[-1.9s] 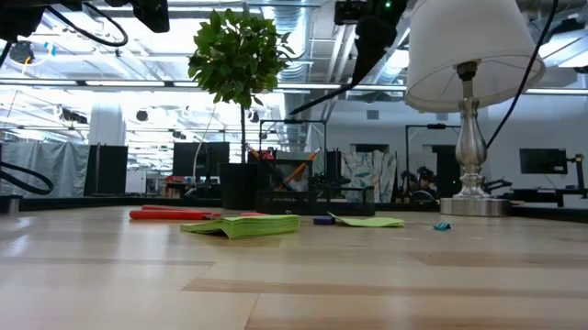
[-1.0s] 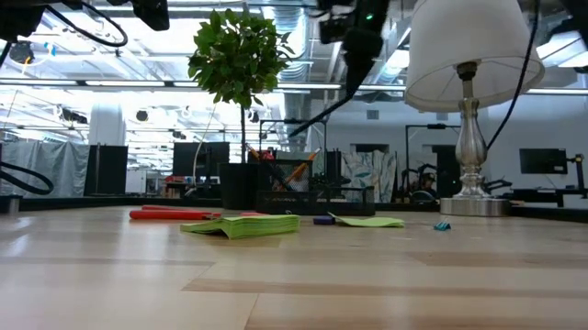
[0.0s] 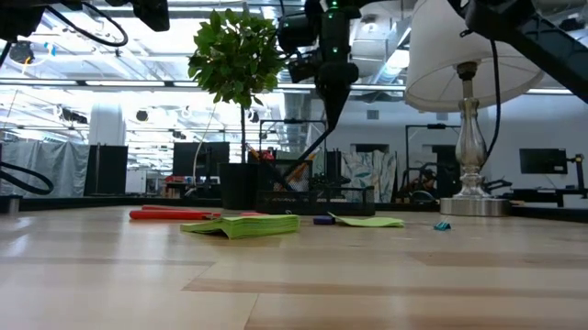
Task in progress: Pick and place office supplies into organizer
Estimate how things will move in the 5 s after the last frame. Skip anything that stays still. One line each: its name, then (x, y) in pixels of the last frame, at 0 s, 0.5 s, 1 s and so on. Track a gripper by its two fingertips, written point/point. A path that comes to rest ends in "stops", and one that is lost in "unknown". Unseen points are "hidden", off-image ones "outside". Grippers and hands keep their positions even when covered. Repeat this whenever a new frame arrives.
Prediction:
black pen: (304, 155) (301, 164) stops
robot's left gripper: outside outside outside outside outside outside outside (204, 53)/(205, 50) (155, 109)/(155, 107) (130, 160)/(128, 160) (158, 192)/(152, 198)
robot's right gripper: (333, 128)/(333, 128) (322, 125)/(321, 125) (327, 119)/(326, 117) (322, 54)/(324, 53) outside (336, 34)/(336, 35) (368, 60)/(368, 63) (399, 91)/(397, 92) (413, 103)/(410, 104) (422, 117)/(419, 117) (425, 121)/(421, 120)

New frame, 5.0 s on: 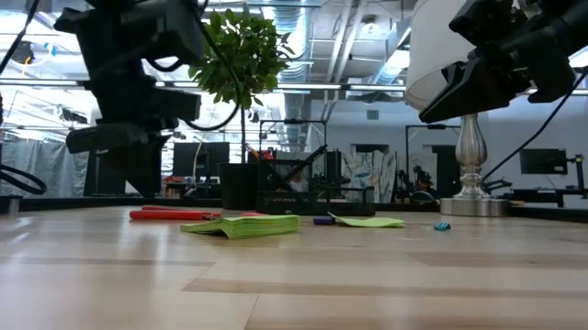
red-handled scissors: (190, 214) (190, 214) (190, 214) (190, 214) (191, 214) (191, 214) (191, 214) (191, 214) (196, 212) (199, 205) (215, 147)
robot's left gripper: (158, 192)/(152, 198) (158, 198)/(152, 204) (157, 202)/(150, 207) (162, 202)/(155, 208) (170, 196)/(166, 203) (174, 203)/(169, 208) (173, 203)/(169, 208) (168, 221)/(162, 228) (172, 219)/(172, 220) (170, 199)/(170, 199) (186, 134)/(186, 134)

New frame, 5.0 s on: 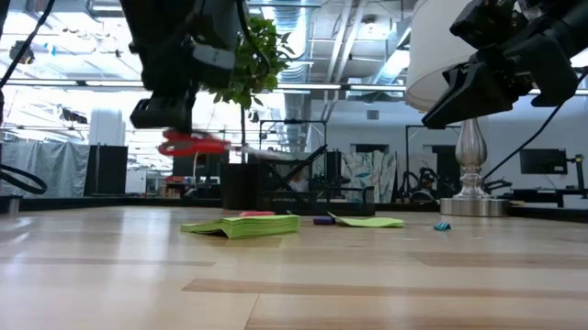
red-handled scissors: (215, 147) (241, 100) (247, 99) (255, 109) (262, 120) (263, 121) (263, 124) (264, 126) (262, 130) (261, 135) (259, 139)
robot's left gripper: (186, 134)/(186, 134) (213, 87)/(213, 87) (221, 76)/(221, 76) (240, 84)/(240, 84) (254, 89)/(254, 89) (254, 89)/(253, 89) (255, 89)/(252, 93) (255, 91)/(253, 94) (256, 90)/(253, 95) (258, 89)/(252, 104) (263, 86)/(255, 104)

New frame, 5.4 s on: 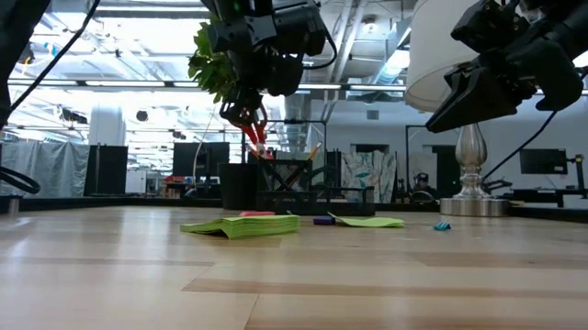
robot's left gripper: (259, 79)/(252, 97) (267, 110)/(258, 126) (271, 110)/(263, 128) (272, 83)/(263, 103) (267, 43)/(271, 63) (244, 16)/(248, 5) (208, 65)/(207, 48) (185, 97)/(183, 80) (181, 118)/(181, 101) (174, 137)/(177, 126) (174, 137)/(174, 127)
robot's right gripper: (432, 130)/(428, 129) (432, 131)/(429, 130) (432, 131)/(429, 130) (434, 133)/(430, 132) (434, 134)/(431, 133) (424, 118)/(421, 119) (406, 122)/(406, 124) (376, 161)/(377, 162) (355, 129)/(354, 133) (339, 111)/(339, 117) (268, 156)/(273, 166)

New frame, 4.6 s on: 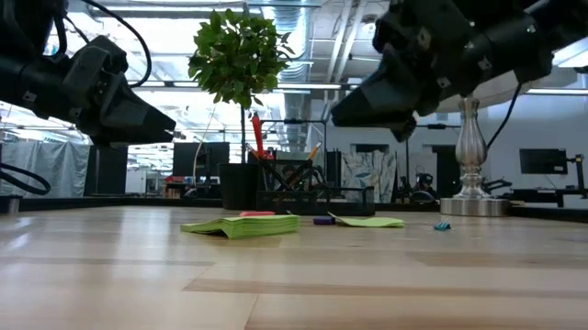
robot's left gripper: (174, 137)/(176, 126) (174, 137)/(173, 126) (172, 141)/(169, 131) (168, 149)/(161, 140) (168, 149)/(161, 140) (166, 150)/(157, 140) (165, 151)/(154, 140) stops
robot's right gripper: (333, 117)/(333, 123) (247, 145)/(257, 162) (224, 151)/(256, 168) (213, 195)/(252, 207) (215, 204)/(253, 216) (228, 213)/(263, 220) (209, 176)/(246, 187) (226, 189)/(261, 196) (174, 144)/(213, 166) (211, 186)/(242, 199) (246, 208)/(256, 196)

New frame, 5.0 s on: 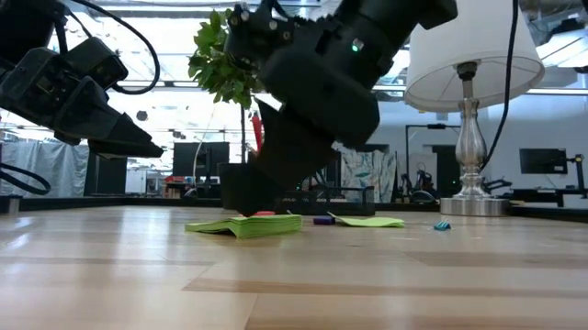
thick green sticky note pad: (245, 225) (245, 225) (240, 220) (237, 211) (246, 187) (297, 129) (323, 97) (343, 95) (349, 125) (341, 174) (346, 191)
robot's left gripper: (163, 152)/(151, 141) (163, 153)/(151, 142) (160, 156)/(148, 145) (159, 159)/(145, 148) (157, 161)/(142, 150) (148, 163)/(128, 148) (146, 163)/(125, 148) (147, 157)/(127, 137) (153, 147)/(134, 127) (153, 147)/(134, 129) (163, 147)/(150, 132)
robot's right gripper: (246, 208)/(256, 196) (261, 217)/(267, 203) (243, 272)/(252, 249) (240, 249)/(241, 248) (241, 202)/(242, 201) (292, 126)/(292, 126) (327, 101)/(327, 101) (358, 63)/(358, 63) (350, 132)/(350, 132) (337, 181)/(337, 181) (340, 192)/(340, 192)

